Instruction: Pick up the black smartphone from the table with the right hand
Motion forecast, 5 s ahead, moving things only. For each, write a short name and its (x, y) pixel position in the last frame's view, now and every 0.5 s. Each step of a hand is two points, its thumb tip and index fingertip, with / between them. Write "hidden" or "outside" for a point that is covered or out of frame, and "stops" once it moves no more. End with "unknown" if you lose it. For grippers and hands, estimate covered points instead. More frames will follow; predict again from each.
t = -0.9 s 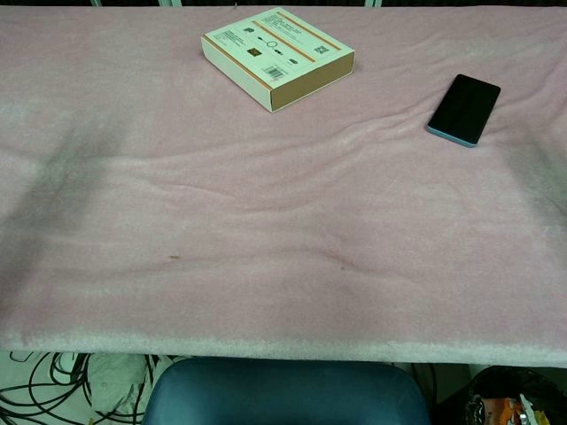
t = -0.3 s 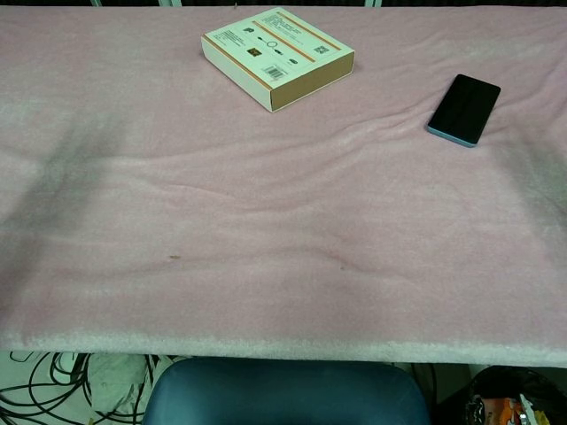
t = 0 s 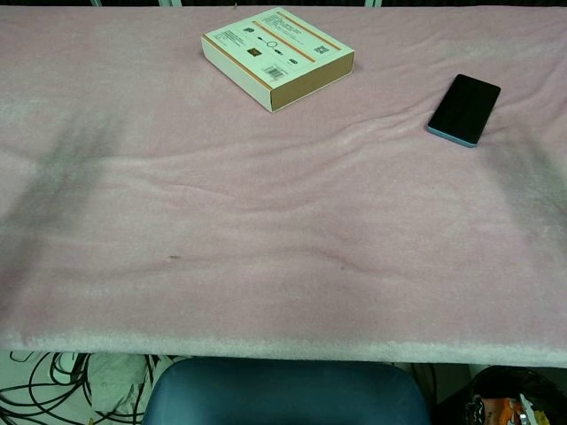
black smartphone with teal back: (464, 110) (464, 110) (464, 110) (464, 110) (464, 110) (476, 112) (475, 114) (467, 110) (460, 79) (502, 30) (555, 12)
right robot hand: outside (551, 102)/(565, 42) (499, 113)/(459, 66) (485, 127)/(428, 89) (493, 121)/(431, 88) (499, 130)/(447, 103) (496, 132)/(445, 105) (487, 130)/(438, 98) (478, 106)/(437, 58) (479, 79)/(446, 16) outside

